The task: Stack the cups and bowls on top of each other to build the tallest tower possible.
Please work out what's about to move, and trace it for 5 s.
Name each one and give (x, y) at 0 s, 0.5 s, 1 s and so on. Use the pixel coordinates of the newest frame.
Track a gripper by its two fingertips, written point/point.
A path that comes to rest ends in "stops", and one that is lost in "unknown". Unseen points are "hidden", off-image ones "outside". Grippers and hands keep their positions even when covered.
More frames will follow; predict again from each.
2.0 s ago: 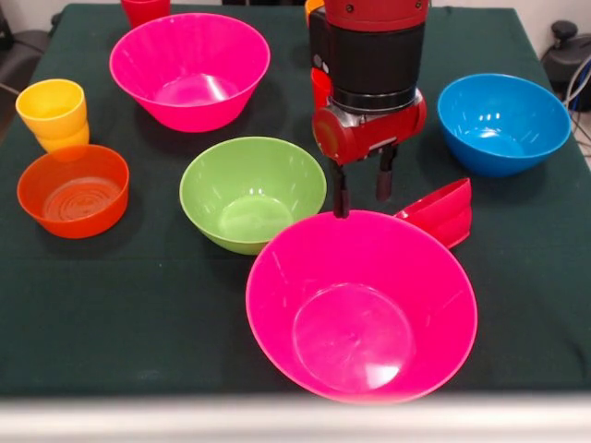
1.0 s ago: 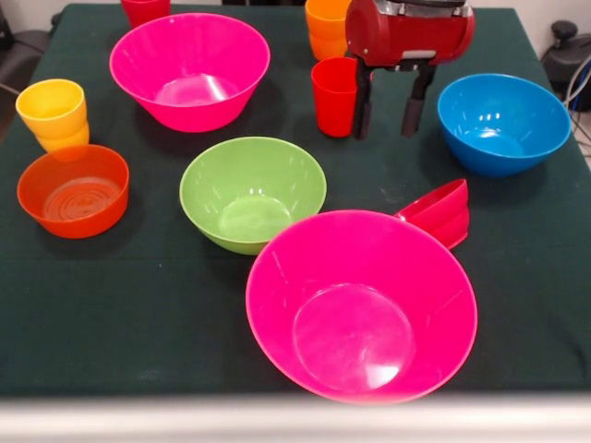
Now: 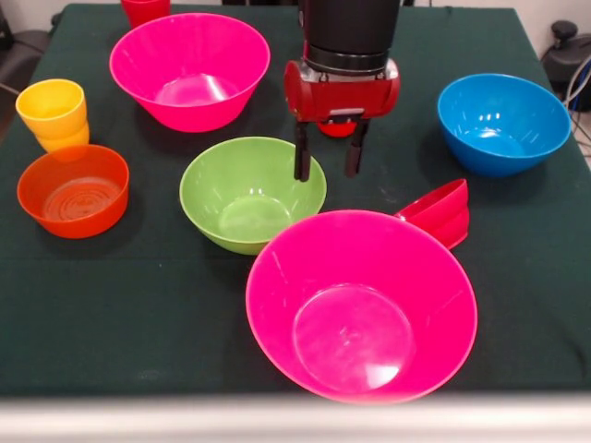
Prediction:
green bowl: (253, 195) (253, 195) (271, 186) (306, 171) (339, 168) stops
gripper: (349, 176)/(313, 179) (358, 170)/(324, 174) (374, 169)/(341, 174) (403, 169)/(373, 175) (438, 165)/(408, 171) (441, 159)/(408, 164) (441, 156)/(406, 161) (441, 155)/(404, 159) (425, 160)/(388, 164) (427, 182)/(391, 187) (448, 196)/(414, 202)

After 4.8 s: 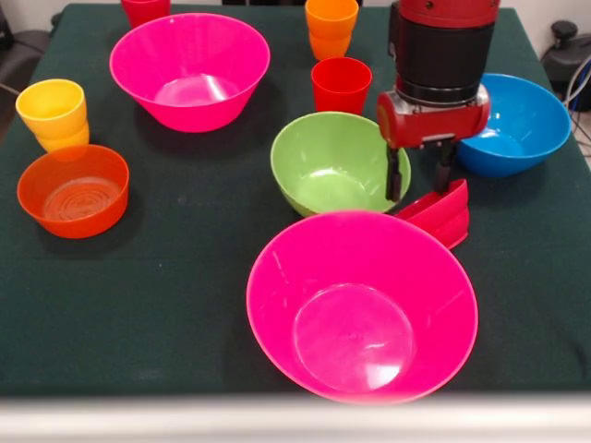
green bowl: (340, 168) (327, 171) (325, 172) (332, 172) stops
small red bowl: (431, 220) (458, 215) (484, 213) (497, 224) (498, 240) stops
large pink bowl: (362, 307) (370, 313) (375, 316) stops
gripper: (436, 192)/(400, 197) (471, 197)/(438, 202) (514, 199)/(480, 201) (545, 219)/(510, 219) (565, 253)/(526, 252) (546, 274)/(503, 272) (480, 246)/(434, 241) (455, 228)/(410, 223) (459, 221)/(415, 216) (417, 204)/(372, 199) (369, 185)/(325, 180)

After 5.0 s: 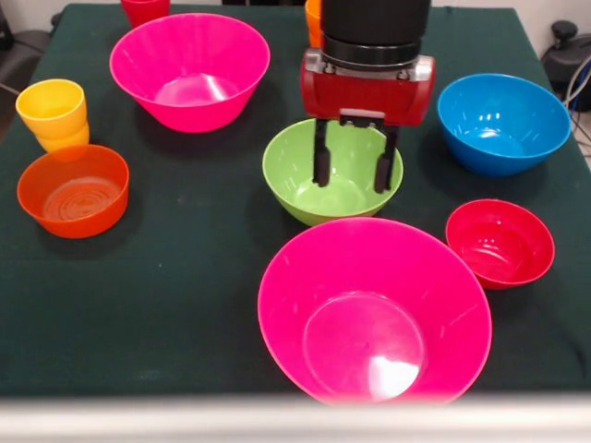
gripper: (382, 193)/(337, 188) (363, 176)/(319, 172) (338, 176)/(293, 174) (272, 167)/(228, 167) (234, 154)/(190, 156) (214, 141)/(171, 146) (181, 127)/(139, 135) (147, 108)/(105, 117) (125, 97)/(82, 106) (116, 95)/(73, 104) (104, 93)/(61, 102)

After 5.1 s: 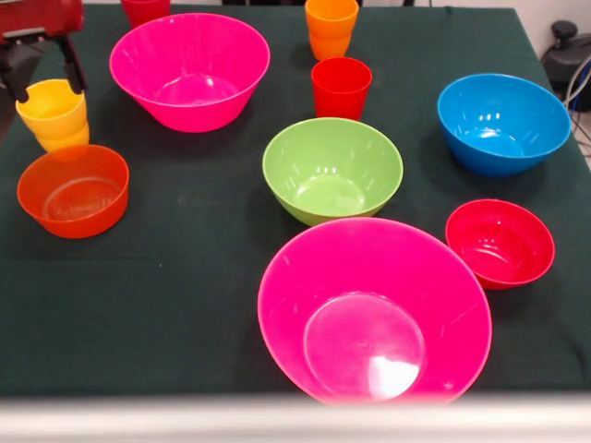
gripper: (79, 93)/(36, 100) (56, 92)/(13, 97) (63, 92)/(21, 98) (73, 96)/(32, 102) (66, 110)/(24, 115) (58, 114)/(16, 119) (61, 118)/(19, 123) (79, 131)/(40, 137) (91, 144)/(53, 151) (92, 132)/(53, 140) (62, 86)/(15, 93)

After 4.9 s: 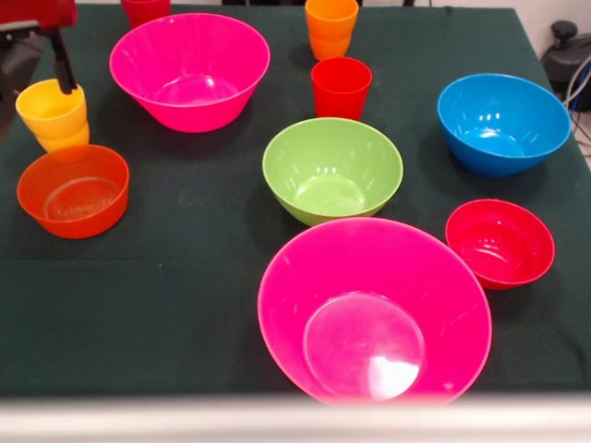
gripper: (62, 86)/(15, 93) (69, 82)/(24, 89) (100, 60)/(59, 68) (109, 42)/(70, 50) (113, 59)/(75, 67) (136, 84)/(101, 94) (150, 94)/(117, 105) (151, 97)/(118, 107) (120, 81)/(84, 90) (97, 76)/(58, 83) (106, 92)/(68, 100)

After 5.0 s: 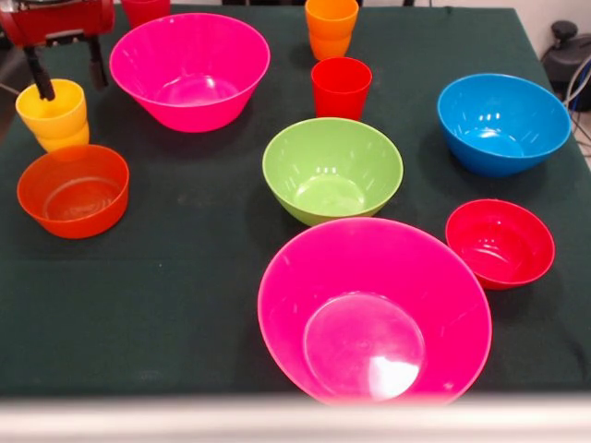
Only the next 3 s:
gripper: (102, 89)/(63, 97) (117, 98)/(80, 107) (115, 102)/(79, 111) (112, 116)/(76, 125) (106, 122)/(69, 130) (58, 89)/(17, 94) (6, 45)/outside

